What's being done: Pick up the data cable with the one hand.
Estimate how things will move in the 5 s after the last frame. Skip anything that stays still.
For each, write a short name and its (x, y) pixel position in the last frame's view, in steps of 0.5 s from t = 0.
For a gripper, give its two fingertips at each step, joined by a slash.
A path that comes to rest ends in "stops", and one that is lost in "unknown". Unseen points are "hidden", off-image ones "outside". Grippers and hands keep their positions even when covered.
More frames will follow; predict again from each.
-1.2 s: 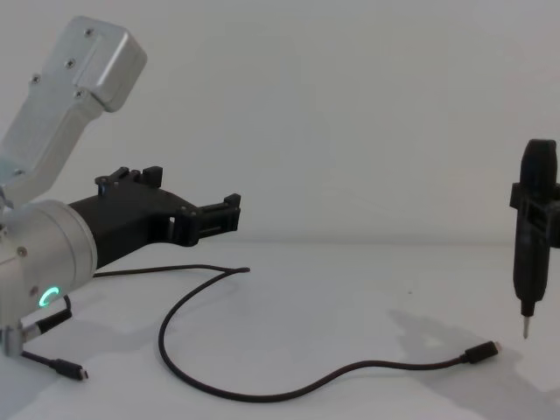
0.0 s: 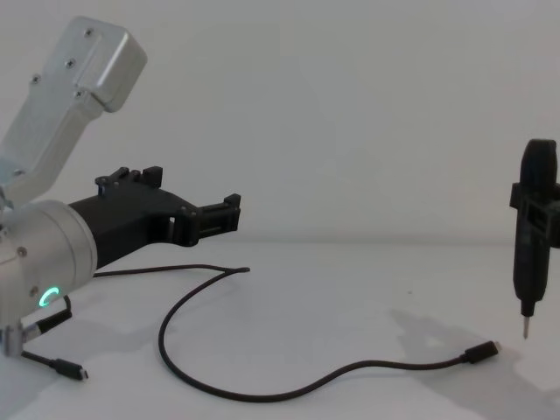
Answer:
left gripper: (235, 203)/(156, 175) (241, 200)/(162, 171) (259, 195)/(184, 163) (284, 205)/(218, 166) (302, 253)/(249, 210) (322, 292)/(274, 246) (342, 319)/(295, 269) (361, 344)/(314, 291) (369, 365)/(320, 310) (369, 373)/(318, 320) (368, 377)/(316, 326)

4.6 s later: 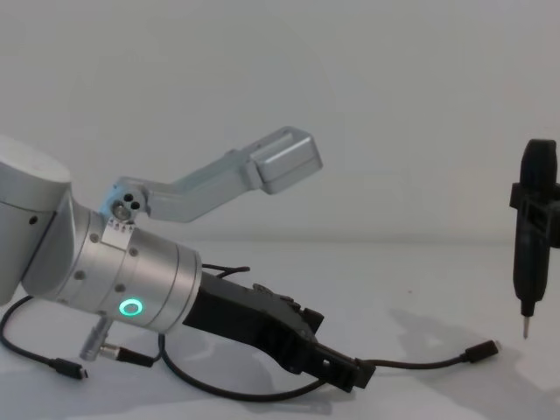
black data cable: (219, 335) (219, 335) (213, 331) (207, 327) (205, 325) (206, 309) (209, 294) (210, 289) stops
black voltage tester pen: (534, 229) (534, 229) (534, 229) (534, 229) (533, 226) (526, 169) (515, 122) (515, 121) (511, 130) (509, 137) (510, 139)
left gripper: (369, 374)/(318, 322) (367, 378)/(316, 326) (355, 368)/(323, 336) (342, 357)/(330, 345) (339, 353)/(331, 345) (341, 318)/(334, 310) (345, 289)/(338, 281) (346, 278)/(339, 270) stops
right gripper: (518, 196)/(544, 192) (518, 196)/(544, 192) (518, 196)/(544, 192) (518, 196)/(544, 192) (517, 193)/(544, 190) (512, 135)/(539, 134) (503, 87)/(531, 87) (503, 86)/(531, 87) (499, 95)/(527, 96) (497, 102)/(525, 104) (498, 104)/(526, 105)

